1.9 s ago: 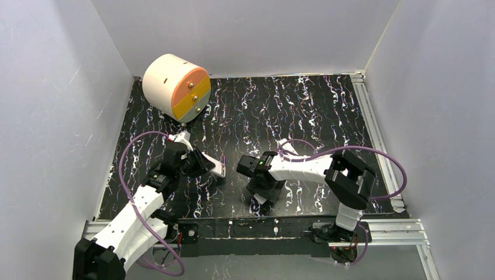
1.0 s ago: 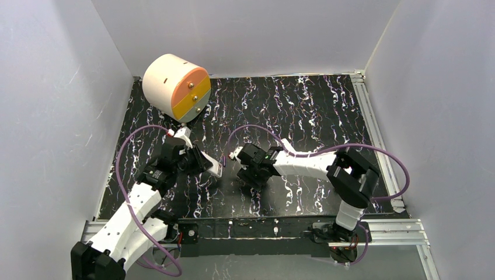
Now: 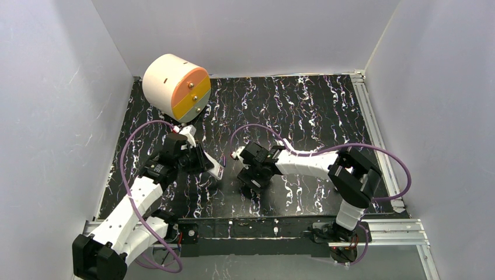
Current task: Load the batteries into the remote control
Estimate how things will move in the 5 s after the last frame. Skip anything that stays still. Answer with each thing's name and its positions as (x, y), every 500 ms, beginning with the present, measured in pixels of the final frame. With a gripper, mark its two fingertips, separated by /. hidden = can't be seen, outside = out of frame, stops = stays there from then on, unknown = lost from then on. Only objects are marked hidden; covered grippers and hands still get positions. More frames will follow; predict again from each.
short white remote with grey keypad: (212, 165) (215, 165) (221, 165) (235, 166) (239, 170) (241, 173) stops
robot's left gripper: (210, 165)/(213, 165) (211, 164)/(214, 163) (217, 166)/(220, 166) (238, 168)/(240, 167) (241, 172)/(243, 171) stops

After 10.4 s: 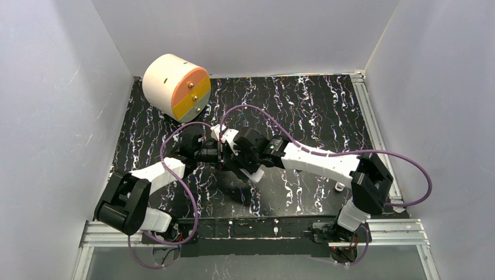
short white remote with grey keypad: (247, 167) (243, 153) (240, 137) (240, 131) (240, 129) (239, 127) (238, 122) (238, 123) (238, 127) (236, 124) (235, 120)
small white battery cover: (254, 175) (250, 160) (249, 142) (248, 137) (248, 135) (248, 132) (248, 126) (248, 128) (247, 133) (246, 130) (244, 126)
robot's left gripper: (244, 167)/(245, 166) (242, 154)/(243, 153) (238, 136)/(239, 134) (237, 132)/(237, 130) (237, 130)/(237, 128) (238, 128)/(238, 126) (240, 122)/(240, 121) (238, 128)/(239, 126) (237, 128)/(237, 127) (236, 125)/(236, 124) (237, 115)/(237, 113)
robot's right gripper: (238, 176)/(250, 161) (245, 154)/(263, 144) (256, 132)/(268, 138) (250, 132)/(255, 138) (251, 132)/(252, 135) (250, 131)/(251, 133) (247, 122)/(247, 123) (248, 125)/(252, 131) (254, 131)/(255, 132) (250, 130)/(250, 131) (245, 123)/(246, 124)

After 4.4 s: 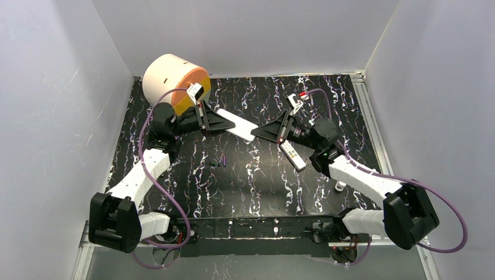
short white remote with grey keypad: (237, 125) (235, 120) (235, 122) (243, 144) (241, 145) (243, 132) hidden hidden (259, 129) stops
small white battery cover: (246, 131) (244, 127) (243, 129) (248, 155) (245, 156) (245, 142) hidden hidden hidden hidden hidden
robot's left gripper: (236, 126)/(236, 125) (237, 114)/(237, 113) (243, 125)/(243, 124) (245, 144)/(245, 144) (243, 146)/(243, 146) (228, 142)/(240, 143) (198, 149)/(218, 149) (194, 158)/(215, 159) (193, 163)/(214, 164) (200, 152)/(220, 152) (206, 149)/(225, 149)
robot's right gripper: (251, 131)/(251, 132) (246, 122)/(246, 123) (244, 129)/(246, 131) (253, 150)/(256, 144) (243, 159)/(243, 159) (242, 146)/(243, 146) (253, 136)/(256, 136) (264, 134)/(266, 133) (252, 141)/(264, 134) (286, 146)/(302, 141) (280, 153)/(291, 148)

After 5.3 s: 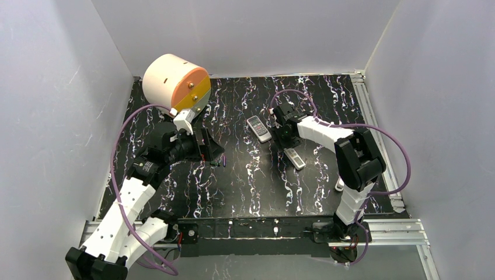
long slim white remote: (292, 154) (291, 154) (290, 155) (277, 134) (260, 111) (250, 106) (241, 102) (241, 107) (238, 116) (235, 125) (238, 116)
narrow white battery cover: hidden hidden hidden (270, 113) (262, 98) (253, 92) (245, 88) (246, 94) (246, 106) (245, 118) (251, 114)
robot's left gripper: (205, 148)/(224, 148) (205, 149)/(224, 150) (205, 149)/(224, 149) (207, 148)/(225, 148) (224, 134)/(236, 132) (235, 124)/(240, 121) (238, 118)/(239, 119) (238, 123)/(240, 127) (228, 124)/(233, 132) (220, 131)/(224, 141) (216, 113)/(233, 128)
robot's right gripper: (281, 151)/(292, 147) (279, 146)/(293, 141) (280, 151)/(290, 147) (278, 139)/(284, 137) (255, 92)/(257, 93) (241, 90)/(240, 92) (243, 90)/(241, 91) (241, 95)/(240, 98) (236, 103)/(245, 105) (243, 121)/(246, 122) (247, 115)/(249, 115)

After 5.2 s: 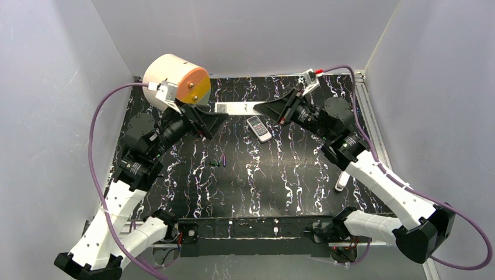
long slim white remote: (241, 108) (232, 101) (232, 100) (234, 104) (235, 109) (233, 117) (229, 129) (233, 148) (234, 151) (236, 157) (238, 161)
narrow white battery cover: (255, 108) (248, 104) (248, 104) (253, 109) (257, 115) (266, 125) (279, 137) (284, 164) (284, 166) hidden hidden
robot's left gripper: (211, 106)/(229, 113) (228, 100)/(233, 98) (228, 91)/(228, 91) (230, 95)/(230, 94) (230, 103)/(231, 102) (229, 107)/(231, 106) (225, 122)/(228, 122) (232, 142)/(234, 143) (233, 144)/(235, 146) (239, 152)/(241, 154) (241, 153)/(242, 155)
robot's right gripper: (255, 105)/(257, 105) (249, 101)/(249, 101) (250, 100)/(250, 101) (257, 105)/(259, 110) (257, 114)/(259, 117) (260, 120)/(260, 120) (278, 134)/(278, 134) (285, 162)/(285, 162) (288, 156)/(302, 163) (254, 168)/(259, 158) (241, 172)/(242, 169)

